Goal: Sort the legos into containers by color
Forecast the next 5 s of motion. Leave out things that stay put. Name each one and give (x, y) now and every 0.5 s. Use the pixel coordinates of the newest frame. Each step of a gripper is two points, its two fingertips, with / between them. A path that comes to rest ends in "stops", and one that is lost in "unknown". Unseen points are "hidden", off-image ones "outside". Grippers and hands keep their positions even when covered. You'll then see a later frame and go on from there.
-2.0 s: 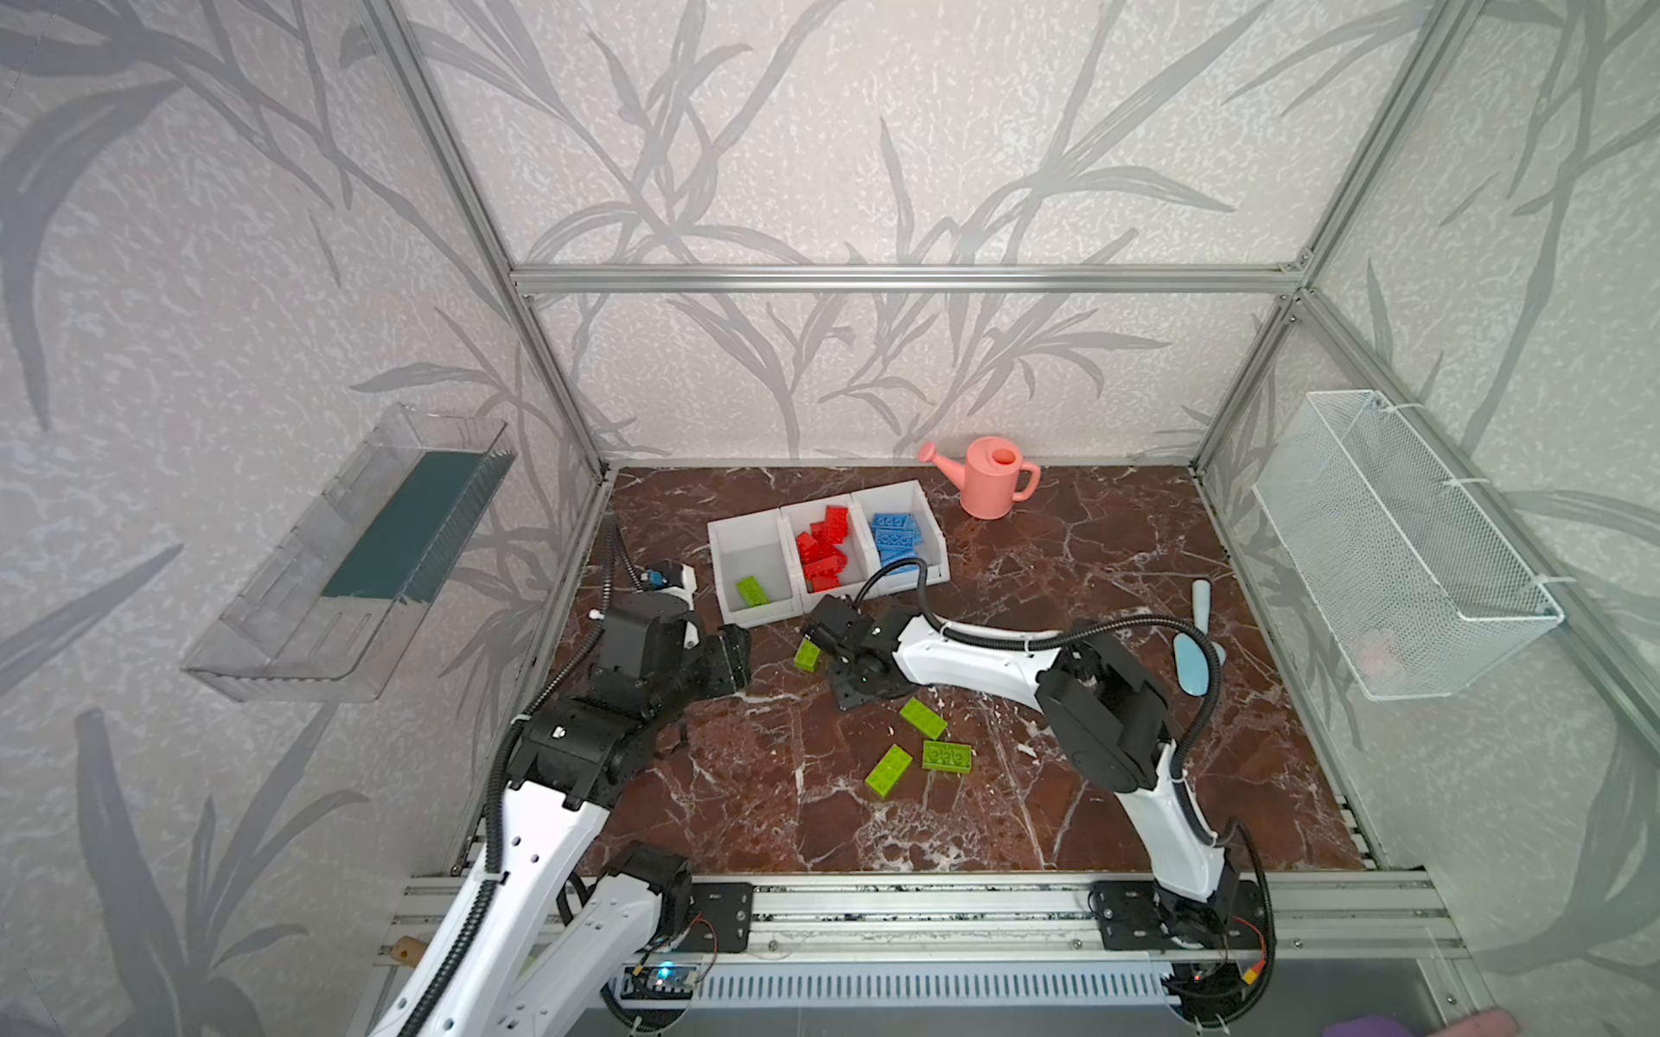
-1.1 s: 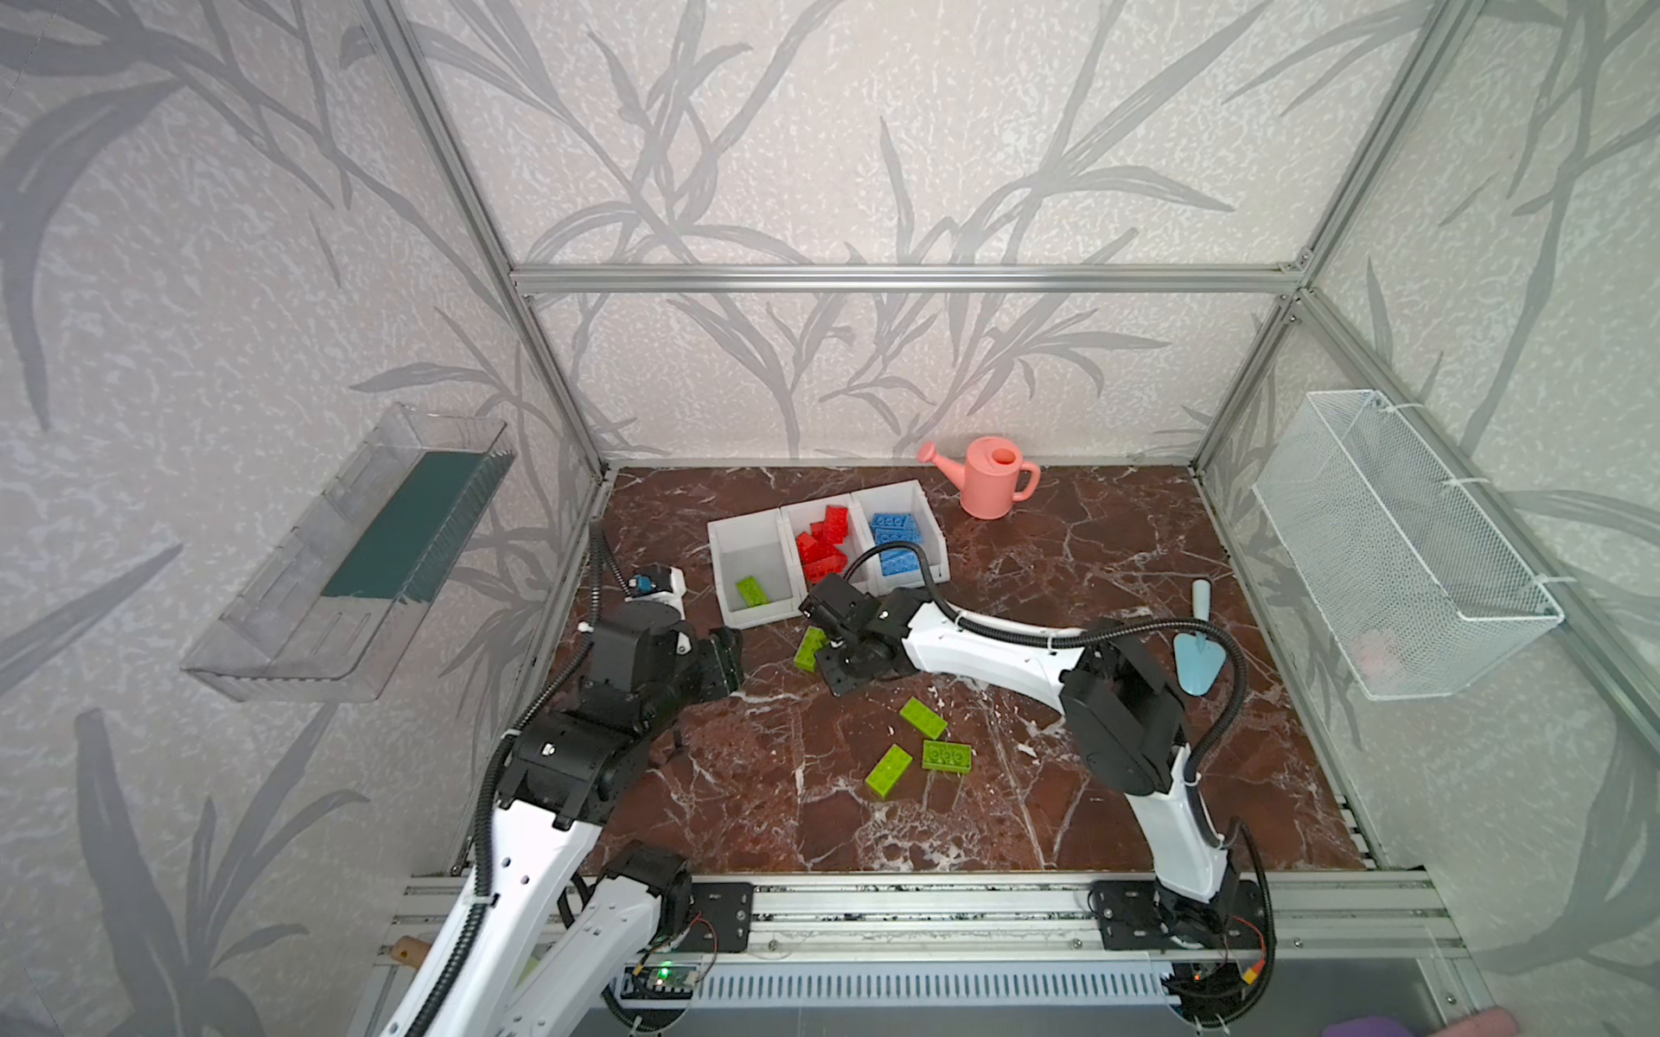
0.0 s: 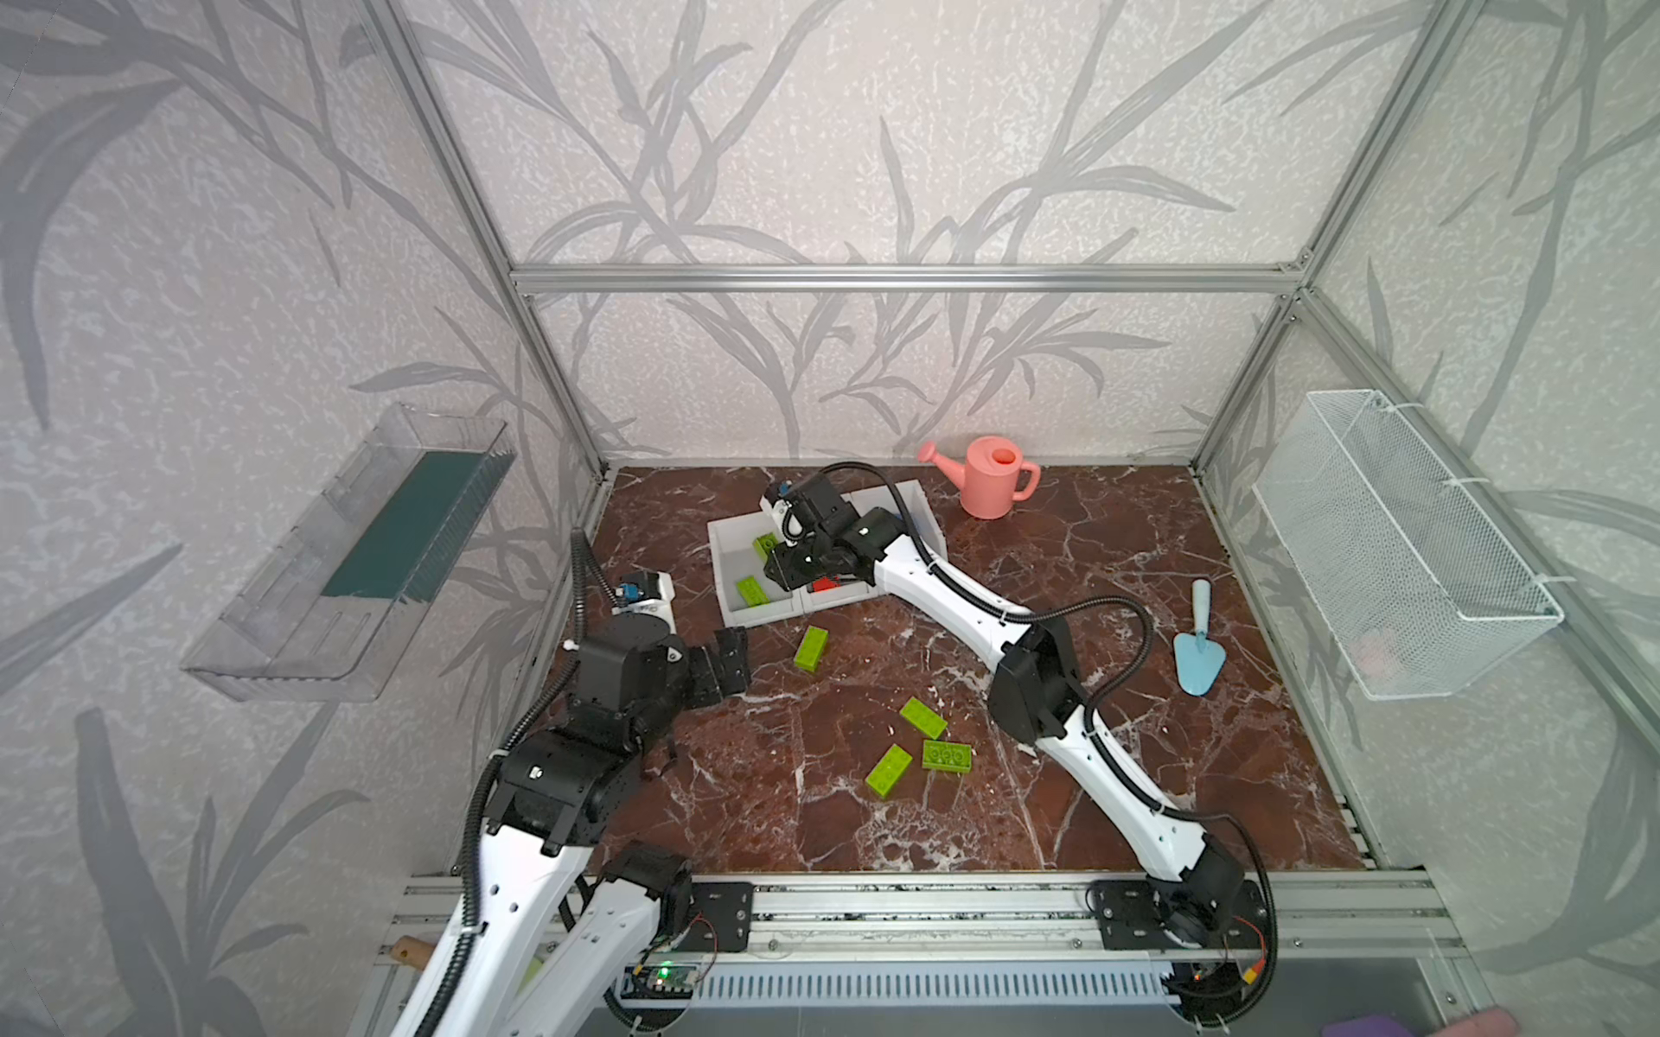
green lego brick: (765, 550) (749, 576) (744, 583) hidden hidden (744, 583) (744, 583) hidden (744, 583) stops
green lego brick: (809, 648) (809, 648) (809, 648) (809, 648) (809, 648) hidden hidden hidden hidden hidden (768, 581)
robot's left gripper: (670, 647)/(744, 633) (673, 647)/(746, 634) (706, 658)/(772, 648) (741, 656)/(803, 649) (778, 652)/(832, 649) (801, 656)/(837, 659) (807, 656)/(825, 657) (799, 612)/(819, 612) (756, 569)/(776, 565) (752, 562)/(771, 558) (740, 563)/(779, 554)
robot's right gripper: (764, 572)/(782, 564) (749, 569)/(790, 552) (827, 559)/(873, 544) (939, 669)/(987, 654) (956, 685)/(1003, 675) stops

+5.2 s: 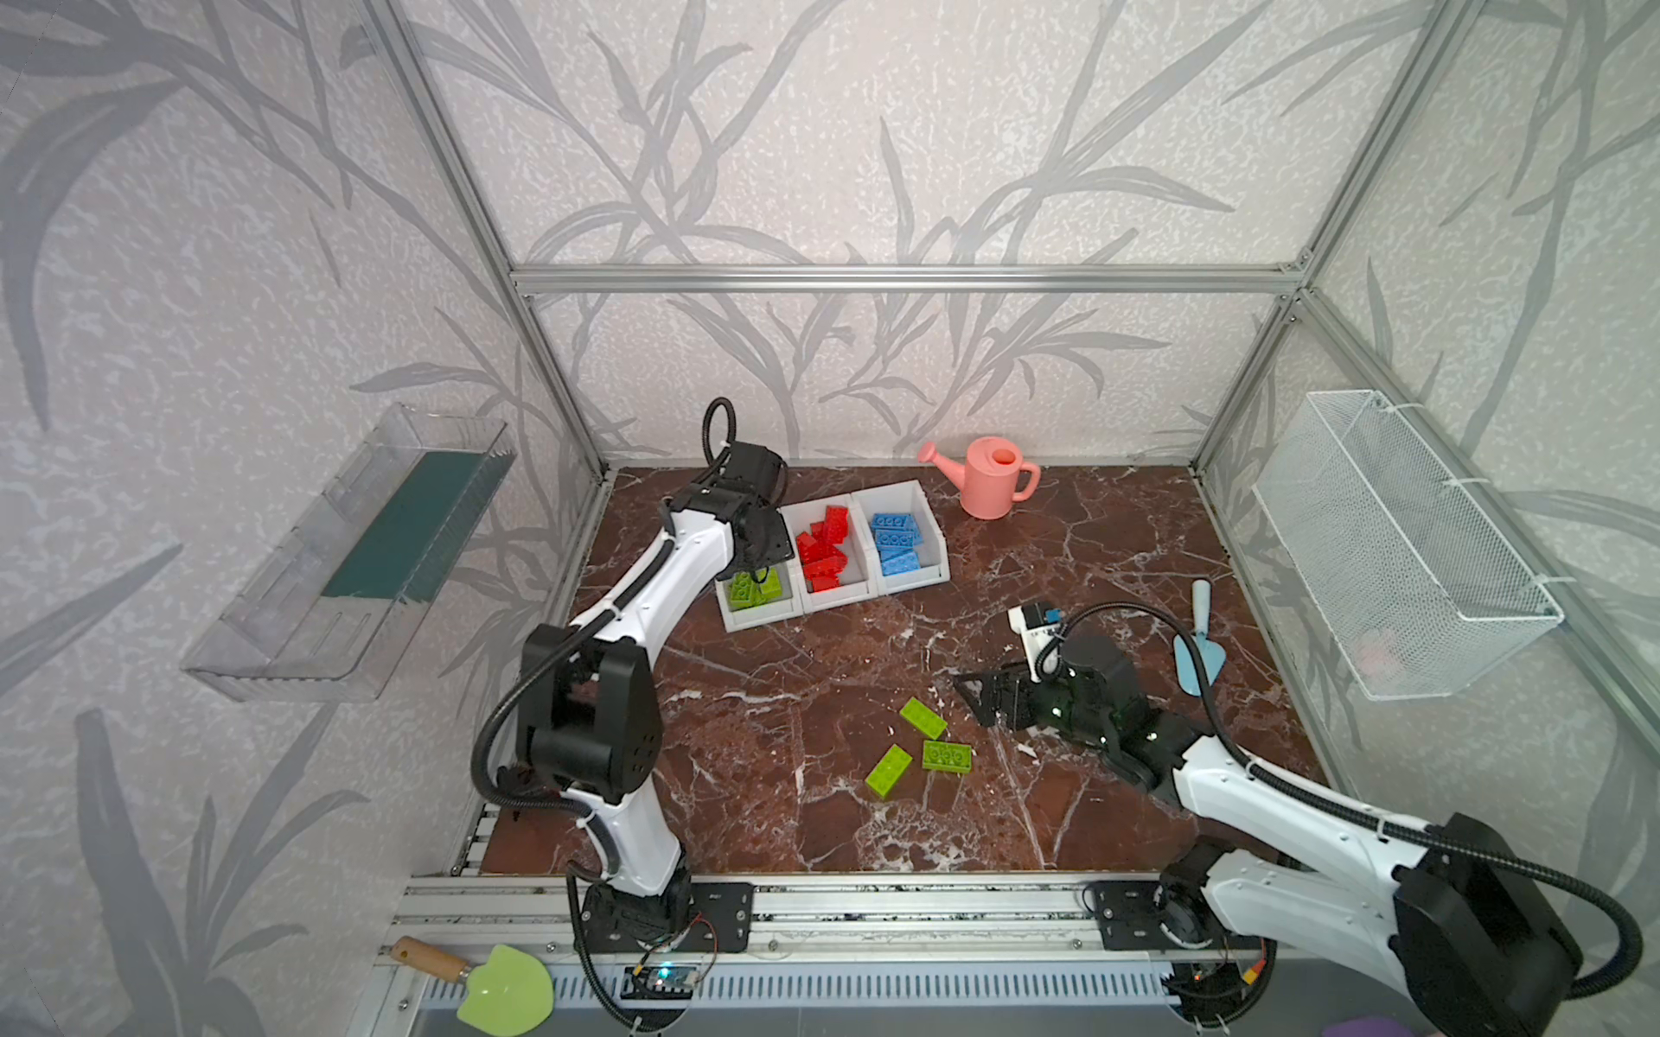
green lego brick: (923, 718) (923, 718) (923, 718) (923, 718) hidden hidden hidden hidden (802, 607) (768, 555) (770, 578)
robot's left gripper: (735, 560)/(778, 548) (696, 577)/(754, 559) (684, 634)/(754, 617) (696, 646)/(765, 633) (698, 646)/(767, 634) (698, 646)/(766, 633) (697, 646)/(764, 633) stops
robot's right gripper: (955, 680)/(1001, 669) (960, 687)/(1013, 669) (949, 723)/(1004, 691) (928, 720)/(980, 685) (907, 725)/(945, 698) (915, 727)/(936, 711) (914, 720)/(930, 708) (852, 647)/(870, 635) (793, 607)/(810, 597) (760, 564)/(775, 557) (744, 552)/(776, 539)

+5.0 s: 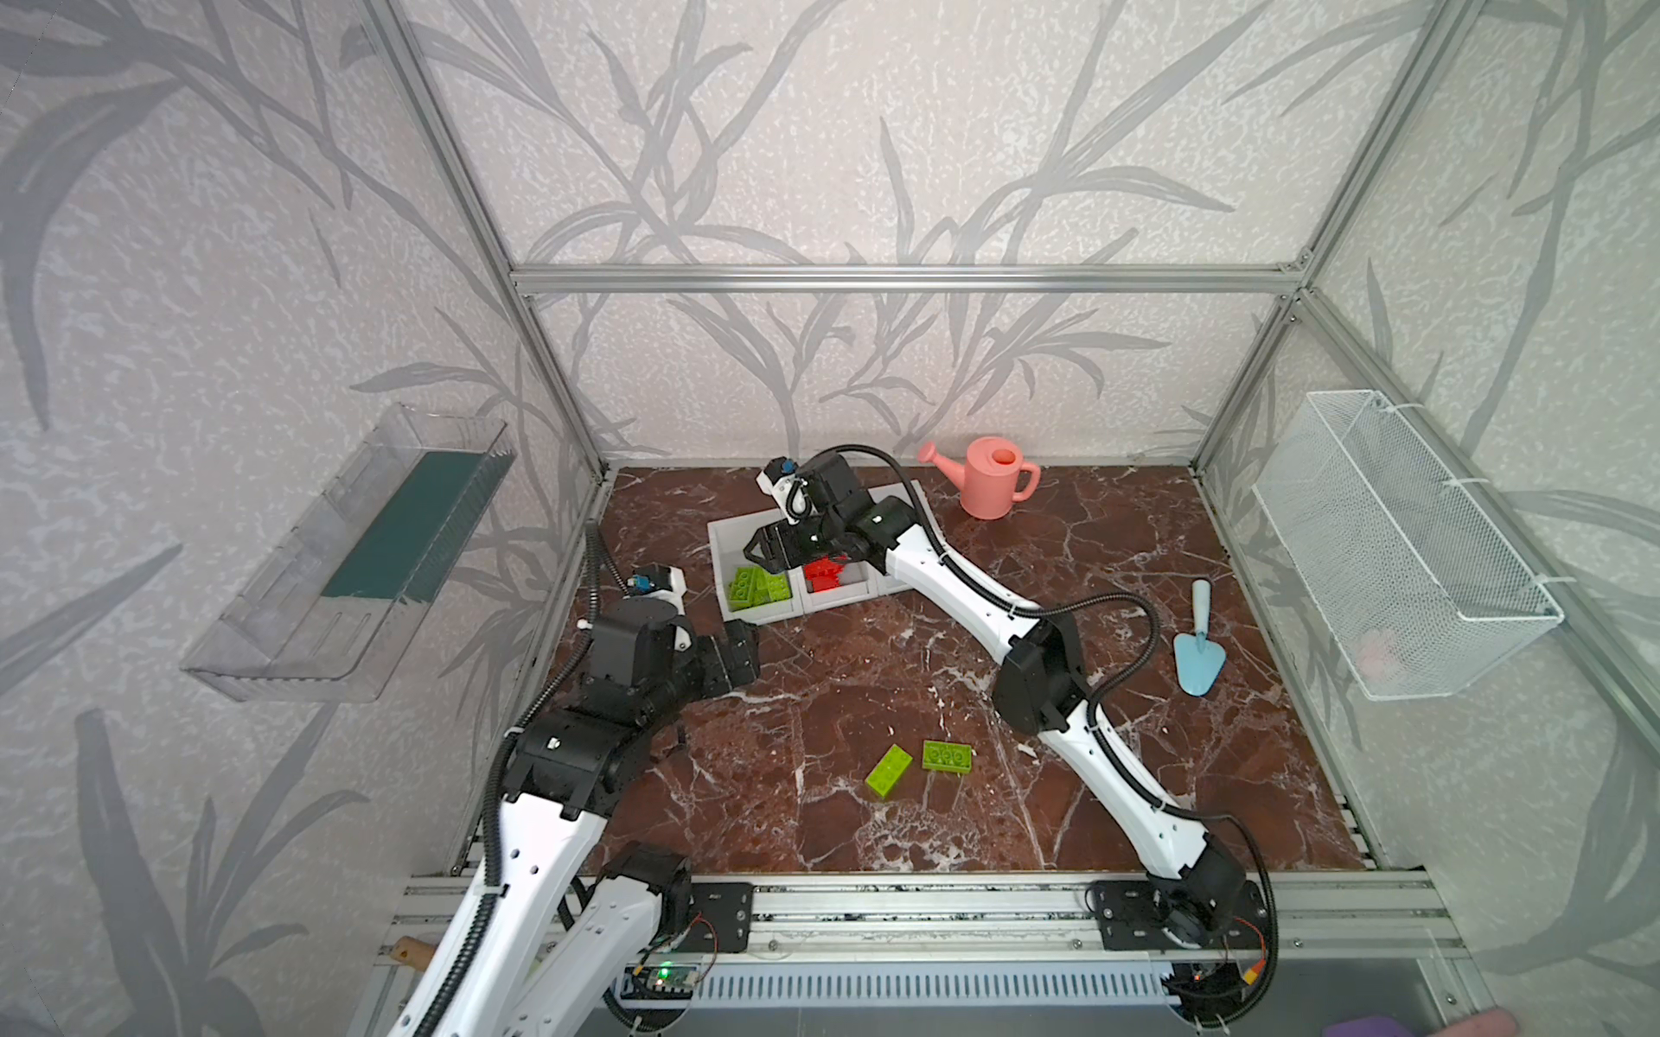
green lego brick: (887, 770) (887, 770) (887, 770) (887, 770) hidden hidden hidden hidden hidden hidden (773, 568)
robot's left gripper: (685, 647)/(754, 630) (705, 649)/(775, 643) (779, 681)/(848, 701) (839, 726)/(900, 757) (865, 746)/(910, 772) (874, 767)/(901, 782) (874, 750)/(894, 760) (818, 632)/(839, 632) (757, 569)/(777, 564) (753, 561)/(778, 553) (733, 558)/(780, 543)
robot's right gripper: (744, 552)/(776, 539) (777, 566)/(812, 550) (926, 607)/(966, 594) (1012, 679)/(1065, 675) (1015, 680)/(1069, 679) (1013, 679)/(1067, 679) (1011, 681)/(1064, 681) (993, 694)/(1043, 692) (978, 706)/(1026, 702) (973, 709)/(1021, 704) (964, 719)/(1011, 705)

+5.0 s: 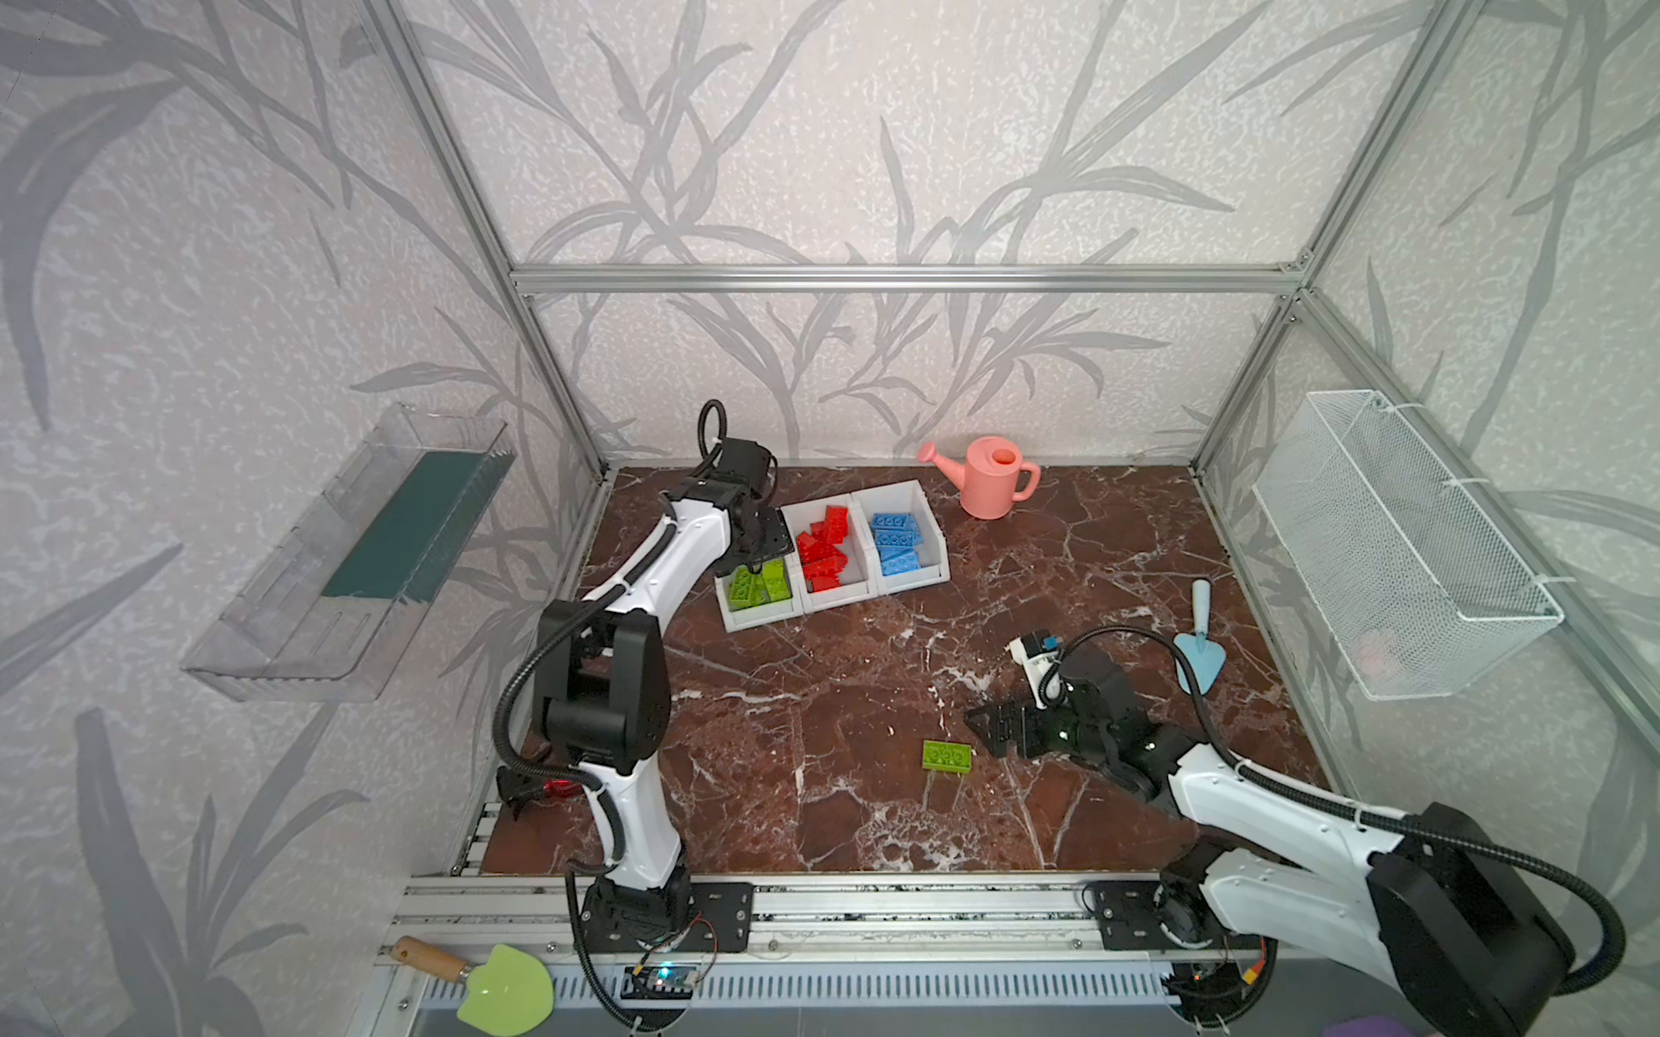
green lego brick: (947, 757) (947, 757) (947, 757) (947, 757) (944, 757) (937, 764) (885, 703) (830, 637) (782, 588) (746, 559) (737, 573)
robot's left gripper: (736, 559)/(780, 545) (738, 573)/(803, 559) (716, 641)/(784, 632) (720, 639)/(786, 632) (720, 639)/(787, 632) (719, 638)/(786, 632) (689, 635)/(758, 624) (636, 638)/(712, 616) stops
robot's right gripper: (965, 719)/(1012, 706) (936, 728)/(983, 707) (921, 751)/(967, 724) (912, 782)/(954, 747) (919, 786)/(954, 752) (927, 794)/(953, 764) (922, 773)/(939, 756) (839, 692)/(856, 678) (766, 582)/(782, 573) (741, 570)/(757, 562) (737, 571)/(775, 555)

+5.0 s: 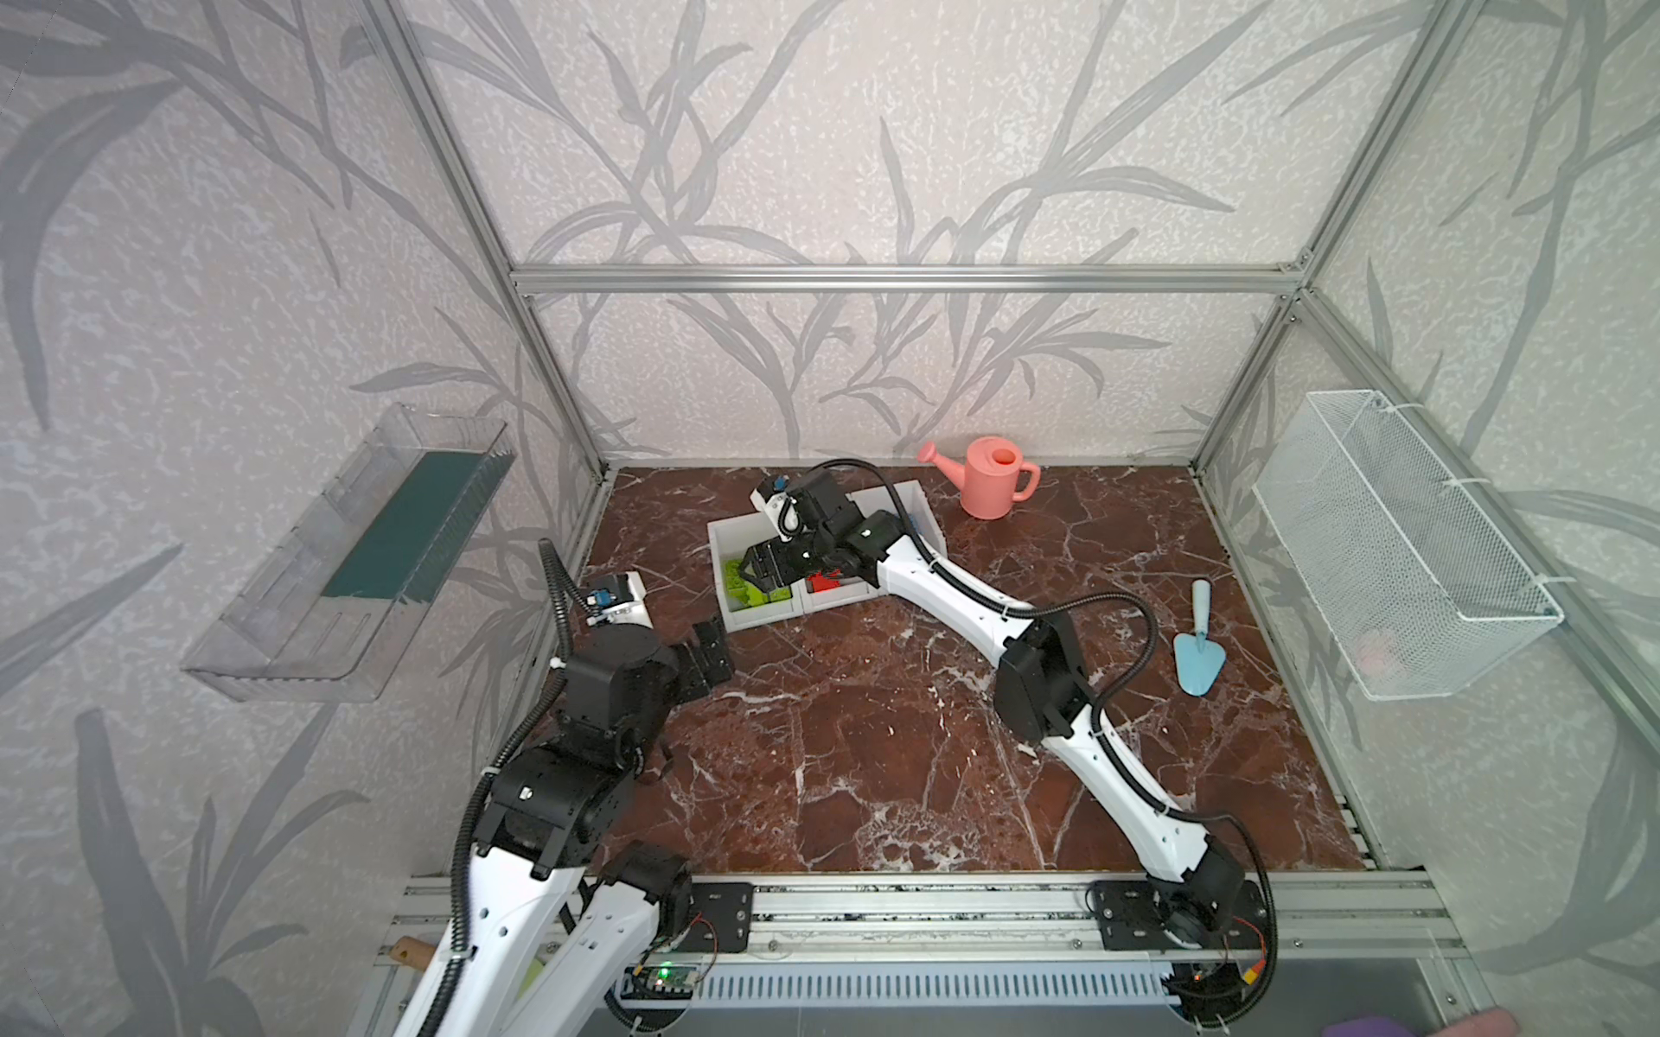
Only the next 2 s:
robot's right gripper: (737, 571)/(775, 555) (868, 561)/(923, 535) (1051, 635)/(1121, 626) (1081, 635)/(1150, 634) (1070, 597)/(1137, 594)

